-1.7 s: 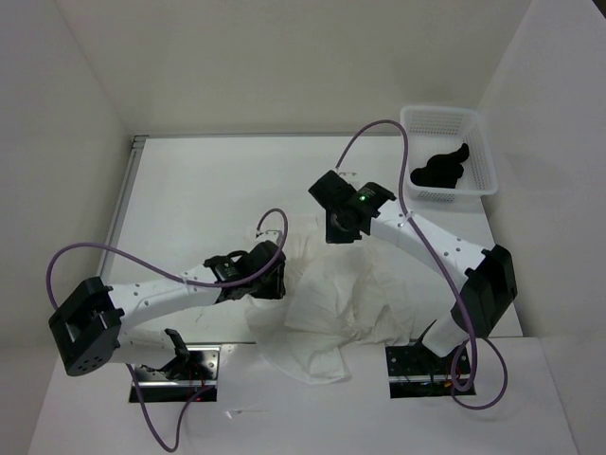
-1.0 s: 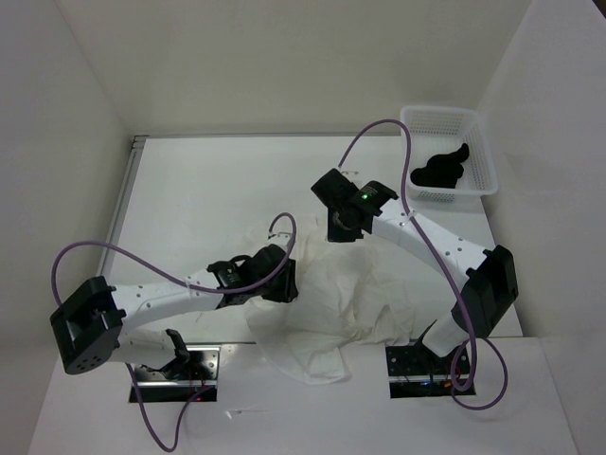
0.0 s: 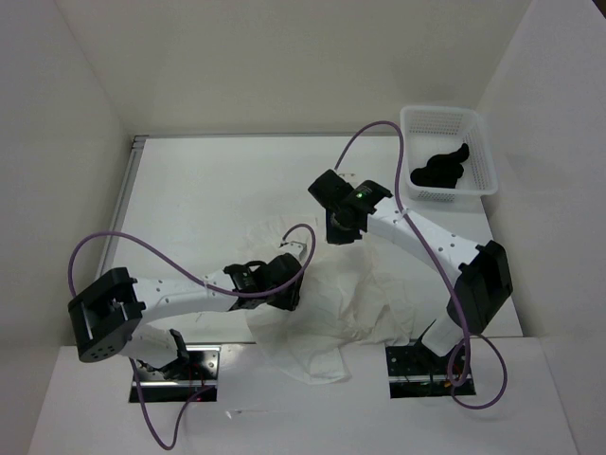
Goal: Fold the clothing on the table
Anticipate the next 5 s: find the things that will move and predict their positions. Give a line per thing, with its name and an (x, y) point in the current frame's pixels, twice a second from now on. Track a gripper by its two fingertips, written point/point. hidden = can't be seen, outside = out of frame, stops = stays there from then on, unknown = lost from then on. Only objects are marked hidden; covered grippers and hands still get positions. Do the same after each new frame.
white pleated skirt: (325, 296) (307, 251) (290, 207) (277, 180) (287, 227) (288, 213) (290, 218) (291, 223) (293, 225) stops
robot's left gripper: (288, 298)/(299, 301) (299, 277)/(299, 277) (303, 165)/(303, 165) (301, 200)/(301, 200) (297, 176)/(297, 176) (300, 122)/(300, 122) (284, 121)/(284, 121) (291, 176)/(291, 176) (302, 158)/(302, 158) (296, 153)/(296, 153) (293, 161)/(293, 161)
robot's right gripper: (338, 241)/(338, 241) (335, 243)/(335, 243) (326, 229)/(335, 229) (327, 220)/(339, 221) (308, 195)/(320, 198) (304, 191)/(316, 194) (343, 193)/(356, 197) (319, 177)/(335, 182) (301, 185)/(317, 189) (302, 188)/(318, 192) (304, 180)/(320, 184)

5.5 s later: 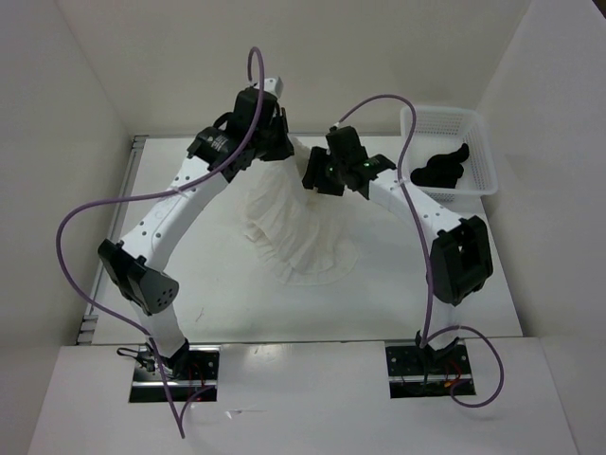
white pleated skirt: (295, 217) (296, 215) (297, 212) (298, 221) (299, 230) (299, 236) (298, 236) (299, 235) (299, 234) (299, 230) (297, 236)
robot's left gripper: (292, 147)/(292, 147) (247, 116)/(247, 116) (239, 154)/(239, 154) (248, 217)/(248, 217) (250, 206)/(250, 206) (249, 209)/(249, 209) (249, 209)/(249, 209) (249, 210)/(249, 210) (246, 208)/(246, 208) (244, 188)/(244, 188) (242, 197)/(242, 197)
robot's right gripper: (302, 185)/(318, 189) (308, 187)/(324, 191) (329, 184)/(339, 187) (355, 171)/(363, 174) (321, 199)/(328, 200) (303, 195)/(312, 195) (317, 205)/(321, 205) (341, 202)/(341, 202) (350, 211)/(354, 211) (351, 191)/(351, 191) (346, 211)/(351, 211)

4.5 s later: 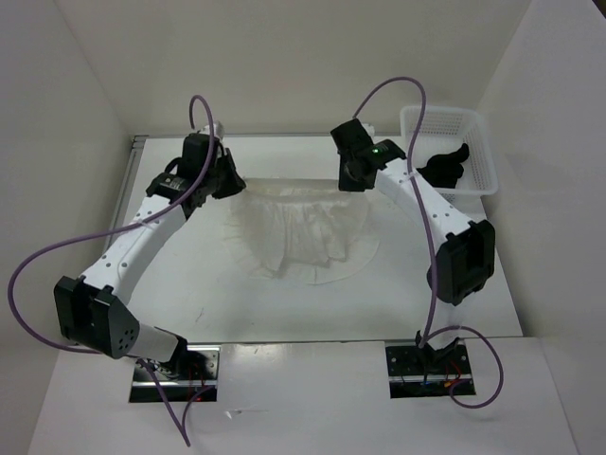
white pleated skirt: (299, 229) (297, 236) (297, 236) (296, 235) (297, 230) (299, 255) (304, 224) (305, 178) (298, 217) (300, 235) (304, 248)
robot's left gripper: (243, 184)/(243, 184) (242, 197)/(242, 197) (242, 198)/(242, 198) (240, 201)/(240, 201) (241, 196)/(241, 196) (236, 210)/(236, 210) (256, 201)/(256, 201) (235, 91)/(235, 91) (248, 242)/(248, 242) (242, 275)/(242, 275) (243, 233)/(243, 233)
robot's right gripper: (351, 189)/(351, 189) (346, 212)/(350, 212) (343, 216)/(349, 216) (344, 220)/(346, 220) (346, 203)/(346, 203) (362, 203)/(362, 203) (352, 187)/(352, 187) (363, 94)/(363, 94) (347, 252)/(347, 252) (341, 296)/(341, 296) (342, 252)/(342, 252)

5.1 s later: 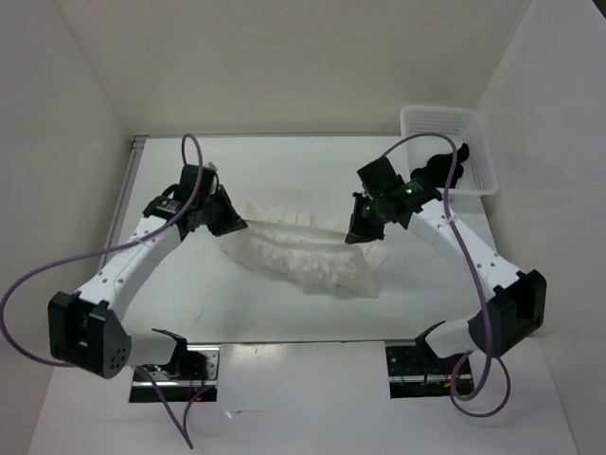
white pleated skirt: (305, 250) (306, 244) (306, 237) (306, 237) (308, 236) (305, 233) (297, 230) (299, 234) (315, 249) (329, 259) (334, 258)
robot's left gripper: (245, 225)/(245, 225) (260, 207)/(260, 207) (270, 174)/(286, 162) (269, 153)/(276, 146) (274, 232)/(274, 232) (281, 203)/(281, 203) (277, 203)/(277, 203) (275, 207)/(275, 207) (304, 215)/(304, 215) (319, 242)/(319, 242) (331, 240)/(331, 240)
robot's right gripper: (347, 241)/(347, 241) (346, 231)/(346, 231) (351, 177)/(358, 179) (347, 167)/(362, 173) (355, 251)/(374, 265) (348, 244)/(368, 260) (330, 234)/(339, 242) (329, 247)/(329, 247) (353, 264)/(353, 264) (357, 265)/(357, 265) (362, 270)/(362, 270)

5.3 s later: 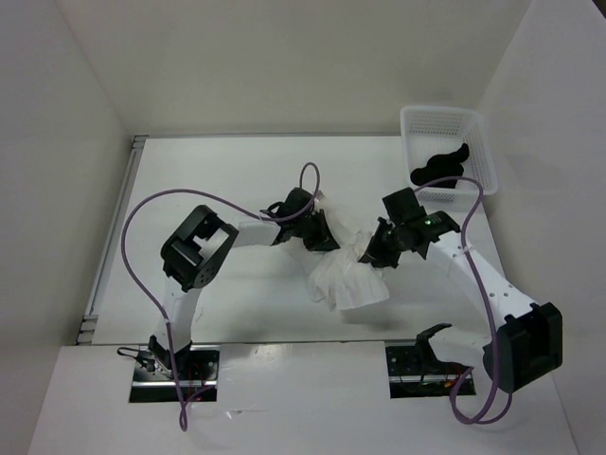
white pleated skirt: (339, 257) (329, 247) (319, 237) (314, 224) (309, 217) (306, 218) stops
robot's left gripper: (340, 249)/(340, 249) (312, 187)/(312, 187) (289, 211)/(289, 211) (283, 212)/(283, 212) (298, 203)/(298, 203) (280, 191)/(280, 191) (264, 197)/(264, 197) (285, 179)/(285, 179) (278, 214)/(278, 214) (273, 212)/(274, 212) (237, 202)/(254, 194)
robot's right gripper: (360, 263)/(360, 263) (344, 237)/(344, 237) (313, 212)/(320, 215) (282, 151)/(290, 158) (312, 155)/(320, 159) (355, 188)/(363, 192) (365, 198)/(373, 203) (365, 200)/(373, 205) (368, 201)/(376, 207) (377, 199)/(388, 207) (390, 209)/(409, 222)

